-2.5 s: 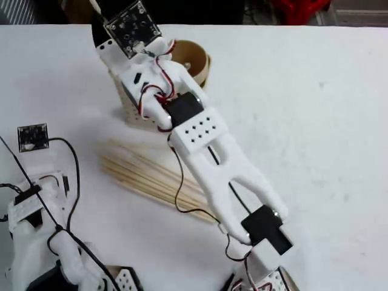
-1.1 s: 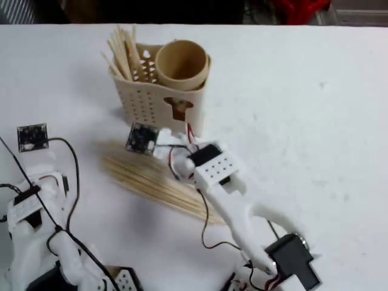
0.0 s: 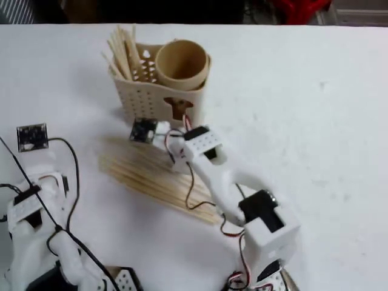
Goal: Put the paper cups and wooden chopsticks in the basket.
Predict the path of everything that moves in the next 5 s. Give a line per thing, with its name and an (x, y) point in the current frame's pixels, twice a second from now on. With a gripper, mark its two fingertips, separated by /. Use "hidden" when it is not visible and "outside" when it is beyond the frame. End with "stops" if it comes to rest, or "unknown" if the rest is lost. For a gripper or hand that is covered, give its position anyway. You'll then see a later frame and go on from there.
wooden chopstick: (158, 153) (162, 165) (163, 164) (164, 164) (165, 164) (165, 164) (165, 164) (166, 161) (167, 157) (169, 153) (148, 52)
right gripper: (169, 167)/(176, 152) (179, 176)/(186, 162) (172, 173)/(178, 161) (165, 171)/(171, 160) (159, 168)/(165, 158) (159, 167)/(166, 156) (159, 165)/(166, 154) (160, 161)/(166, 152) (161, 156)/(166, 150) (162, 152)/(166, 149) (147, 61)/(155, 58)

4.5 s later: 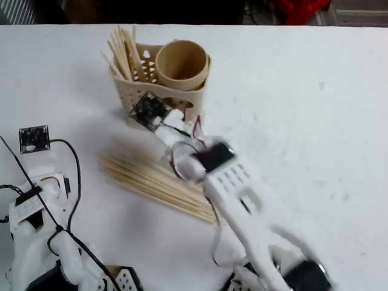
wooden chopstick: (169, 153) (148, 52) (119, 29) (124, 49) (134, 73) stops
wooden chopstick: (158, 164) (158, 164) (158, 164) (158, 164) (158, 164) (158, 164) (158, 164) (158, 164) (158, 163) (161, 158) (162, 140)
right gripper: (162, 152)/(166, 149) (147, 61)/(155, 58) (99, 2)/(106, 1) (115, 38)/(121, 35) (137, 77)/(163, 61) (159, 143)/(176, 130) (157, 164)/(170, 151) (154, 172)/(162, 158) (156, 167)/(162, 158) (160, 160)/(163, 157) (157, 138)/(161, 134)
left gripper: (55, 184)/(62, 183) (55, 184)/(62, 183) (55, 184)/(62, 183) (55, 184)/(62, 183) (55, 184)/(62, 183) (55, 184)/(62, 183) (59, 183)/(66, 182) (65, 182)/(73, 182) stops

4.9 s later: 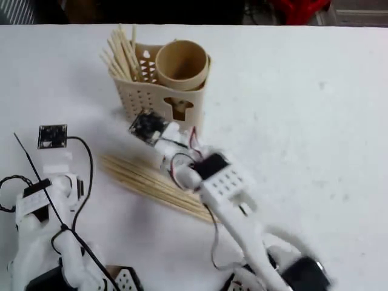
wooden chopstick: (166, 152) (147, 95) (127, 38) (130, 50) (133, 63) (135, 75) stops
wooden chopstick: (179, 181) (179, 181) (179, 181) (179, 181) (179, 181) (179, 181) (179, 173) (179, 164) (178, 155) (150, 98) (122, 41)
right gripper: (162, 152)/(166, 148) (136, 84)/(142, 80) (110, 16)/(117, 13) (125, 60)/(135, 54) (141, 104)/(154, 95) (156, 148)/(172, 136) (161, 150)/(173, 140) (165, 151)/(173, 145) (170, 153)/(173, 149) (137, 87)/(142, 83) (104, 21)/(110, 17)

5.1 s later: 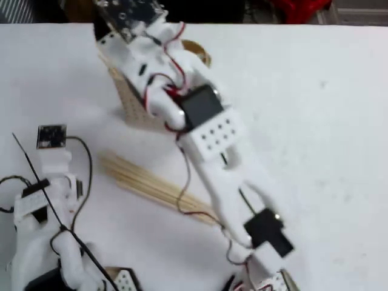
wooden chopstick: (116, 29) hidden hidden hidden hidden (141, 72) stops
wooden chopstick: (159, 179) (159, 179) (159, 179) (159, 179) (159, 179) (159, 179) (159, 179) (159, 177) (160, 166) stops
pile of wooden chopsticks: (158, 184) (158, 184) (158, 184) (158, 184) (158, 184) (158, 184) (157, 184) (155, 178) (155, 166) stops
right gripper: (97, 7)/(104, 4) (108, 36)/(119, 30) (120, 65)/(135, 56) (132, 98)/(150, 85) (147, 143)/(159, 131) (160, 179)/(166, 168) (161, 183)/(166, 172) (162, 191)/(167, 177) (172, 170)/(176, 161) (170, 170)/(174, 159) (160, 180)/(163, 166)

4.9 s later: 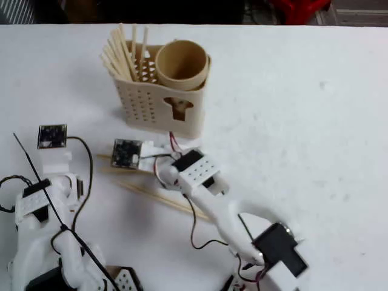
wooden chopstick: (160, 166) (160, 166) (163, 165) (164, 165) (164, 165) (166, 167) (169, 166) (172, 165) (175, 164) stops
pile of wooden chopsticks: (155, 166) (155, 169) (157, 166) (158, 165) (159, 165) (161, 166) (164, 163) (168, 159) (170, 155) (172, 153) (173, 153)
wooden chopstick: (167, 202) (167, 202) (167, 202) (167, 202) (167, 202) (167, 202) (170, 192) (173, 181) (175, 173) (176, 171) (175, 170)
right gripper: (160, 179)/(163, 165) (160, 181)/(162, 170) (164, 174)/(169, 162) (166, 174)/(171, 161) (165, 179)/(170, 165) (168, 185)/(173, 172) (168, 183)/(173, 170) (168, 179)/(172, 166) (172, 172)/(177, 160) (172, 172)/(176, 159) (168, 172)/(172, 160)

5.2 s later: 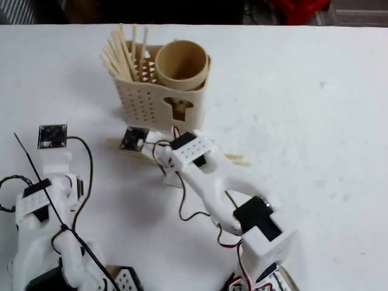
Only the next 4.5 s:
wooden chopstick: (176, 164) (176, 164) (176, 164) (175, 162) (177, 155) (167, 121) (149, 84) (130, 48) (132, 60) (136, 74)
right gripper: (166, 171)/(170, 159) (166, 170)/(170, 159) (166, 169)/(170, 159) (168, 164)/(171, 159) (170, 154)/(173, 150) (163, 123)/(169, 119) (138, 79)/(155, 72) (109, 33)/(140, 22) (133, 66)/(160, 53) (155, 97)/(177, 84)

